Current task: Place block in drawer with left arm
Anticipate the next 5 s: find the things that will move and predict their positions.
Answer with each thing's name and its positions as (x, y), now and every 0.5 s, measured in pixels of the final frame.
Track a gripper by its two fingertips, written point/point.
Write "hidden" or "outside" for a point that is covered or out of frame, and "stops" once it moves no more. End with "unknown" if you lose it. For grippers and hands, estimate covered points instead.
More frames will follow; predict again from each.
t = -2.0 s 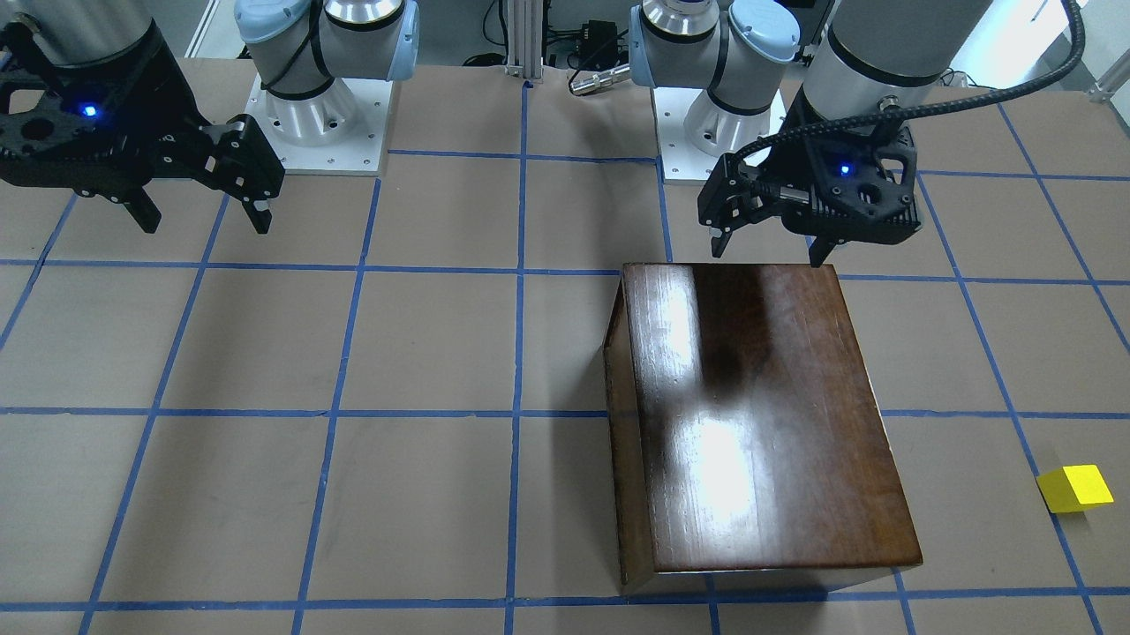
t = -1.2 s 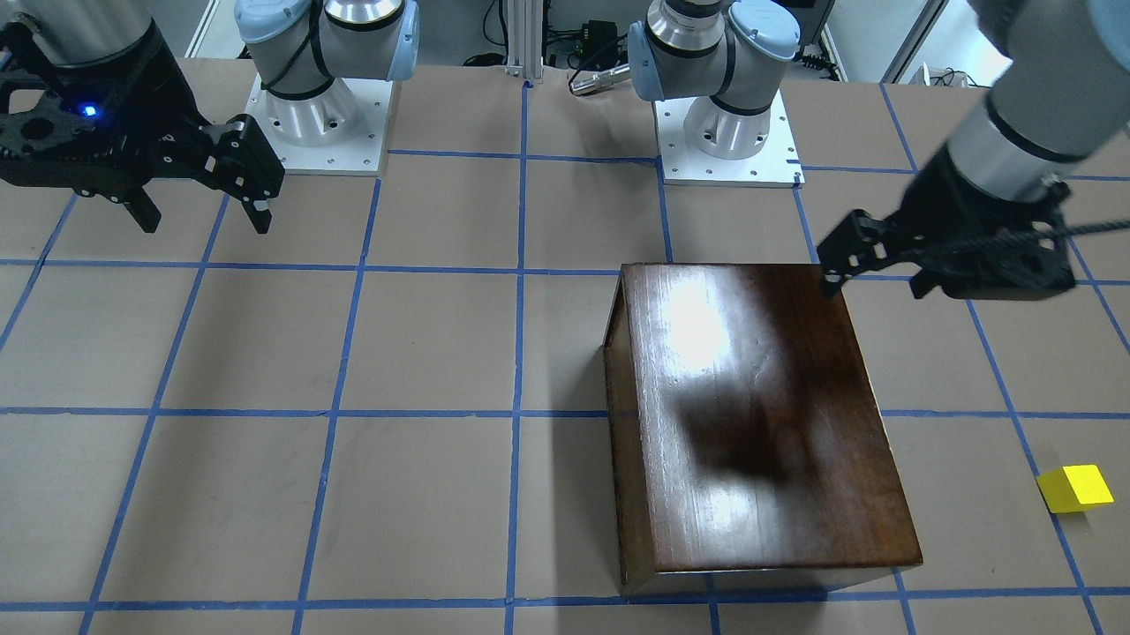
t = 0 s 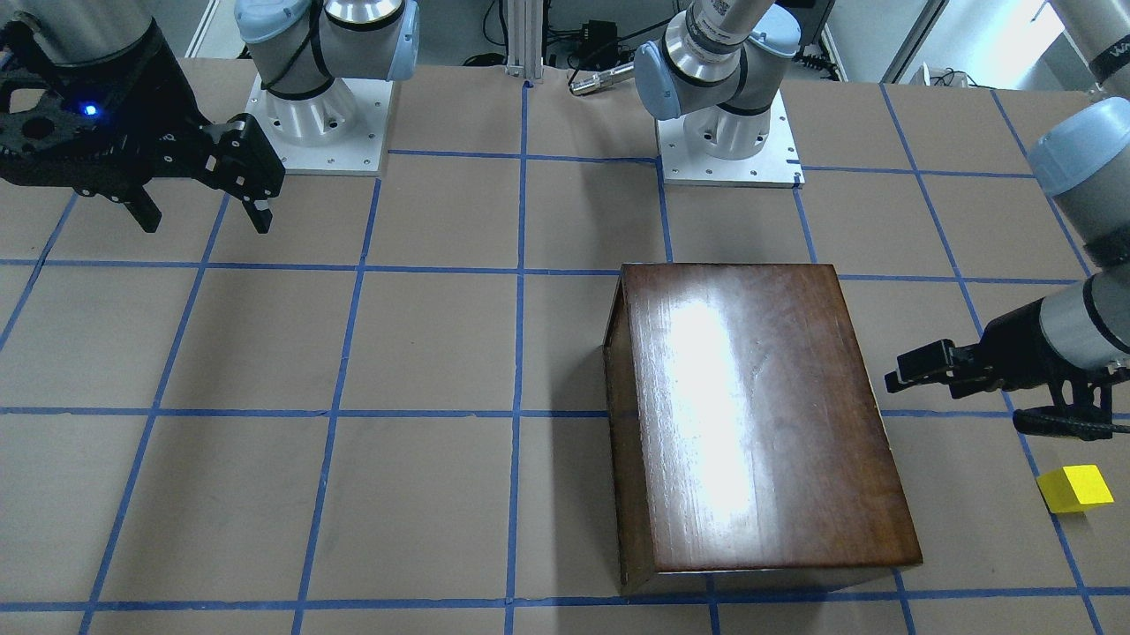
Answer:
light wooden drawer with dark front: hidden hidden hidden hidden hidden hidden (825, 418) (845, 417) (867, 416) stops
robot's left gripper: (945, 390)/(886, 385) (919, 398)/(864, 390) (911, 401)/(857, 393) (907, 406)/(855, 398) (908, 410)/(856, 402) (932, 408)/(881, 402) (957, 403)/(907, 399) (982, 394)/(935, 393) (993, 389)/(948, 390) (1009, 389)/(964, 390) (1049, 378)/(1000, 377)

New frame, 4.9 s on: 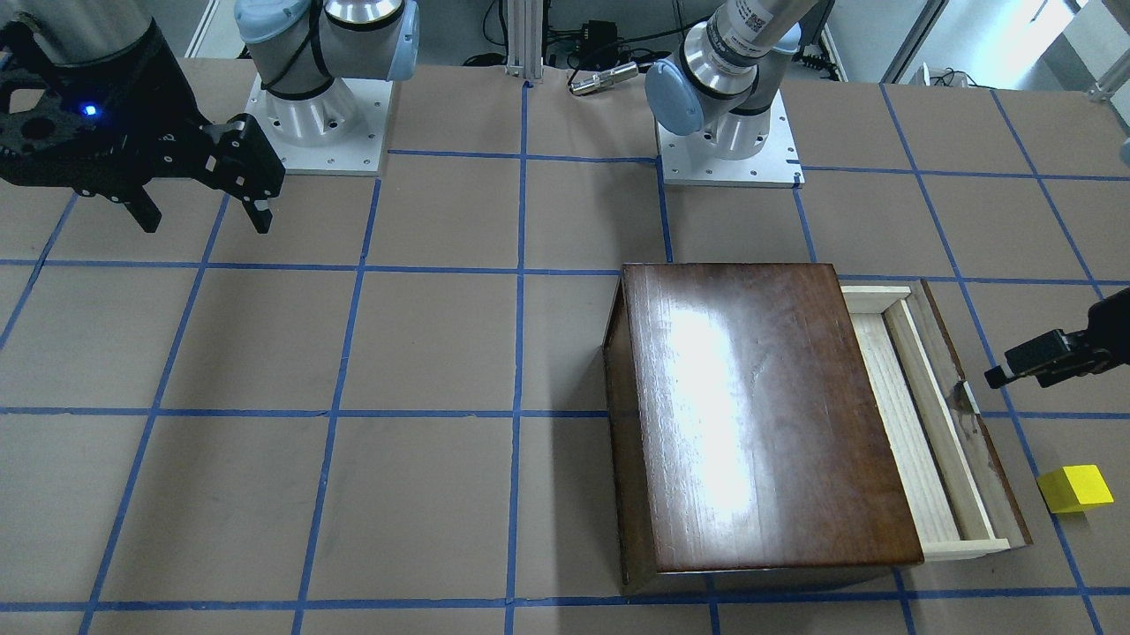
yellow block: (1073, 489) (1073, 489) (1073, 489) (1073, 489) (1073, 489) (1073, 489) (1073, 489) (1075, 488) (1089, 480) (1103, 473) (1109, 446)
robot's left gripper: (1035, 382)/(988, 382) (1108, 374)/(1043, 358) outside/(1082, 369) outside/(1101, 406) outside/(1097, 440) (1102, 521)/(1073, 456) (1090, 518)/(1063, 455) (1080, 518)/(1054, 457) (1070, 507)/(1054, 471) (1085, 505)/(1069, 468) (1120, 475)/(1099, 434)

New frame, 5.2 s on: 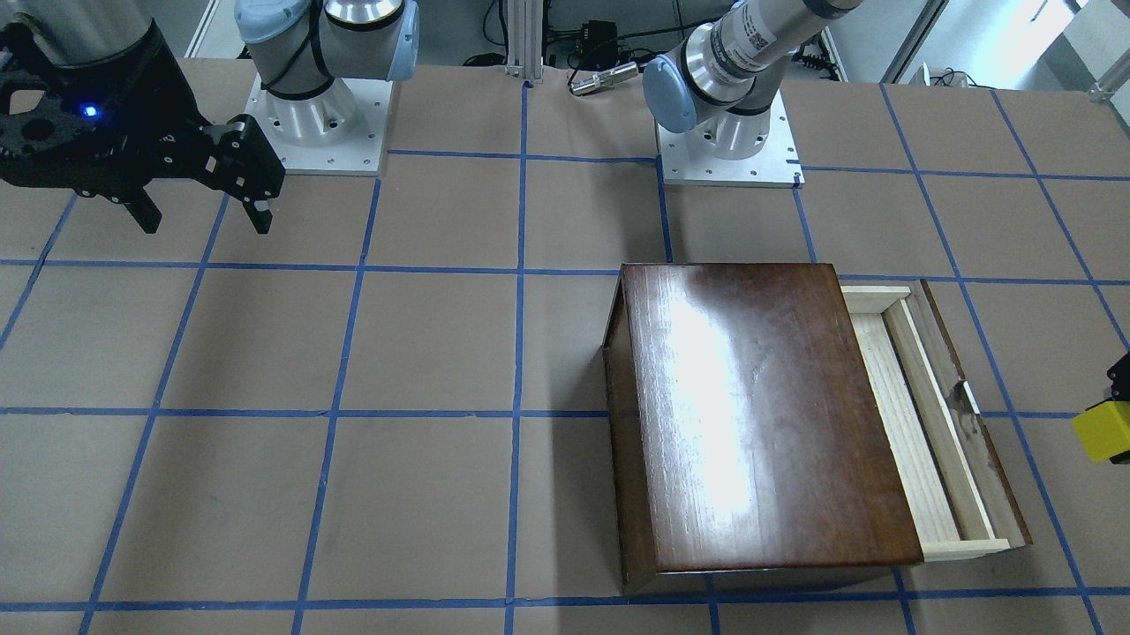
yellow block: (1107, 429) (1027, 421) (948, 413) (915, 409) stops
robot's left gripper: (1111, 460)/(1090, 418) (1012, 443)/(996, 397) (928, 440)/(918, 396) (905, 436)/(897, 394) (904, 435)/(895, 393) (909, 432)/(901, 391) (906, 434)/(897, 394) (908, 433)/(898, 390) (919, 436)/(903, 375) (941, 398)/(909, 334) (896, 347)/(842, 285)

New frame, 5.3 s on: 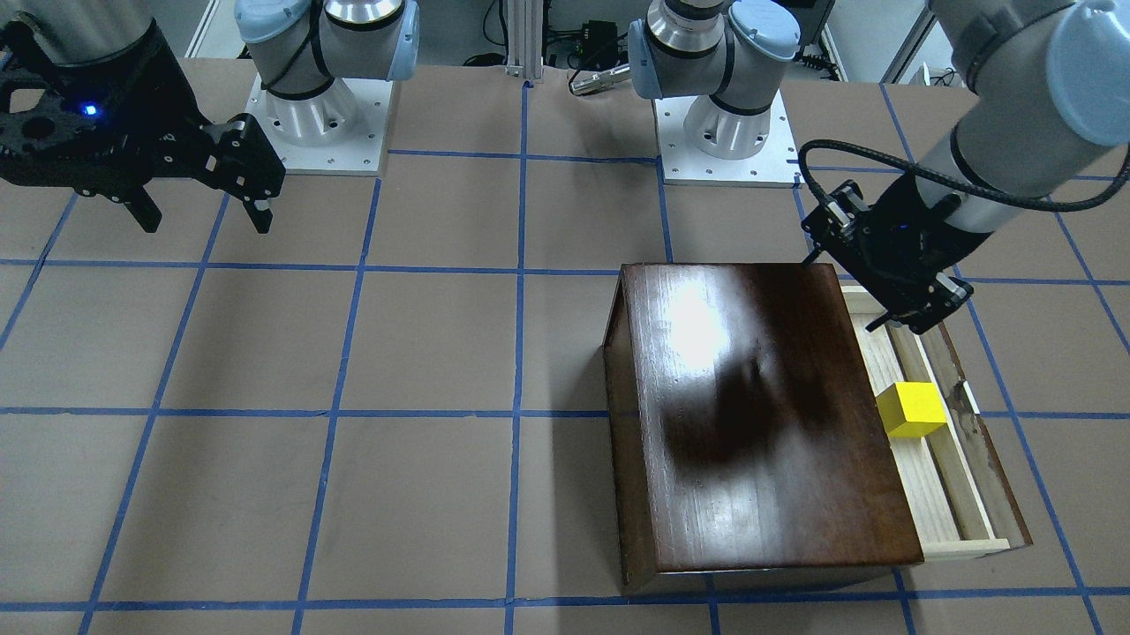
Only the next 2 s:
robot's left gripper: (842, 306)/(777, 256) (794, 269)/(712, 246) (791, 292)/(703, 282) (802, 303)/(715, 296) (805, 302)/(718, 295)

